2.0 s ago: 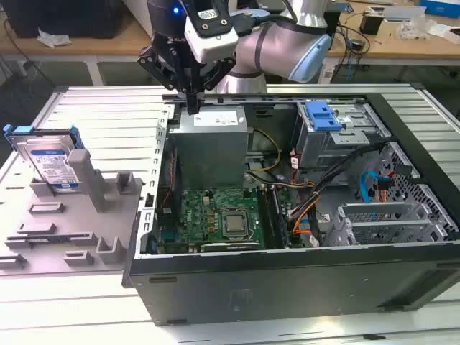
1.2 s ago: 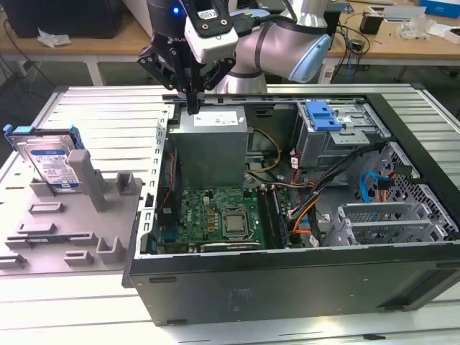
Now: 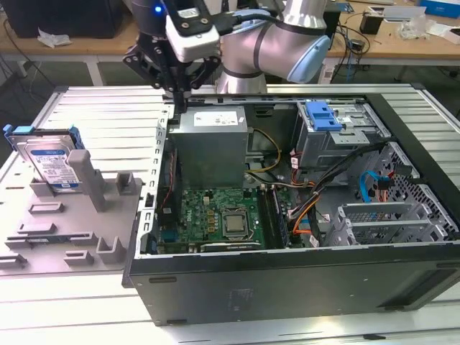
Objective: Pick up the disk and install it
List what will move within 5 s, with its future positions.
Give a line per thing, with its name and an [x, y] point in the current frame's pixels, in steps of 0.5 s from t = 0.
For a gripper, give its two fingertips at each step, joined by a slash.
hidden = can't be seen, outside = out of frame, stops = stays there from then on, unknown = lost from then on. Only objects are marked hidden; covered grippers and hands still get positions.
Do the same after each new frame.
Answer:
gripper: [186, 112]/[185, 112] [171, 110]/[171, 110] [154, 109]/[153, 109] [139, 108]/[139, 108] [126, 106]/[126, 106] [113, 105]/[112, 105] [100, 104]/[100, 104] [86, 103]/[86, 103] [73, 102]/[72, 102] [55, 100]/[55, 100] [41, 100]/[41, 100]

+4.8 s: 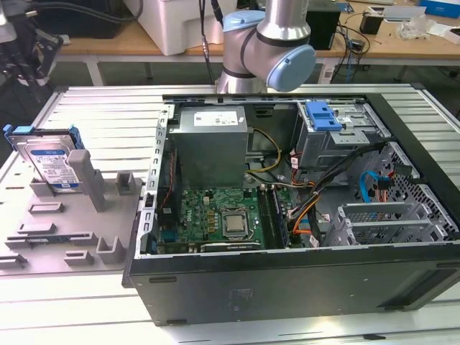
gripper: [48, 100]/[47, 100] [33, 100]/[33, 100] [22, 100]/[21, 100] [11, 99]/[11, 99] stops

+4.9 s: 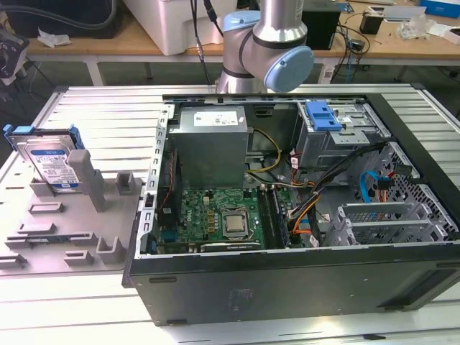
gripper: [11, 100]/[11, 100] [10, 101]/[10, 101] [10, 101]/[9, 101] [13, 102]/[5, 102] [16, 103]/[2, 103] [19, 104]/outside [19, 104]/outside [22, 104]/outside stops

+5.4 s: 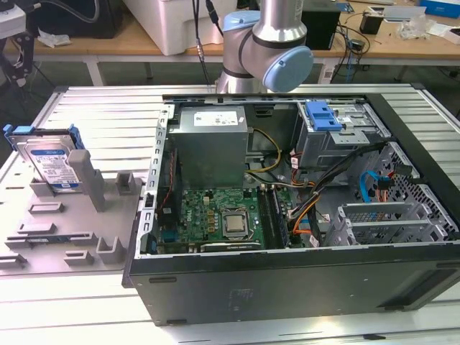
gripper: [21, 103]/outside [21, 103]/outside [21, 103]/outside [21, 103]/outside [22, 103]/[1, 113] [23, 102]/[3, 113] [22, 102]/[4, 113] [22, 104]/[6, 115] stops

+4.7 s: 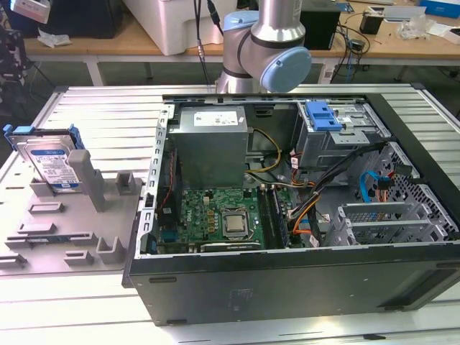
gripper: [21, 105]/[8, 117] [21, 105]/[9, 117] [22, 106]/[11, 118] [21, 107]/[11, 119] [20, 108]/[10, 120] [20, 109]/[10, 121] [20, 111]/[11, 123] [20, 114]/[11, 126] [22, 115]/[12, 127] [25, 118]/[15, 130] [27, 121]/[18, 134]

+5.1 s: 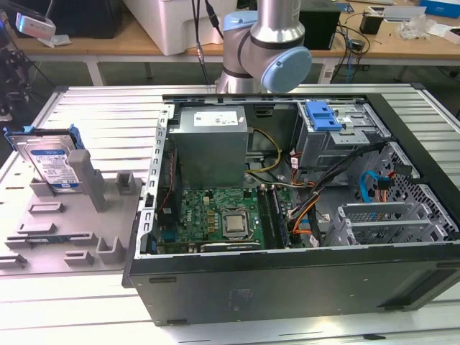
gripper: [27, 122]/[17, 134] [26, 123]/[16, 135] [26, 124]/[17, 136] [27, 125]/[18, 138] [28, 127]/[19, 139] [29, 128]/[20, 141] [30, 129]/[21, 142] [31, 131]/[22, 144] [32, 132]/[23, 145] stops

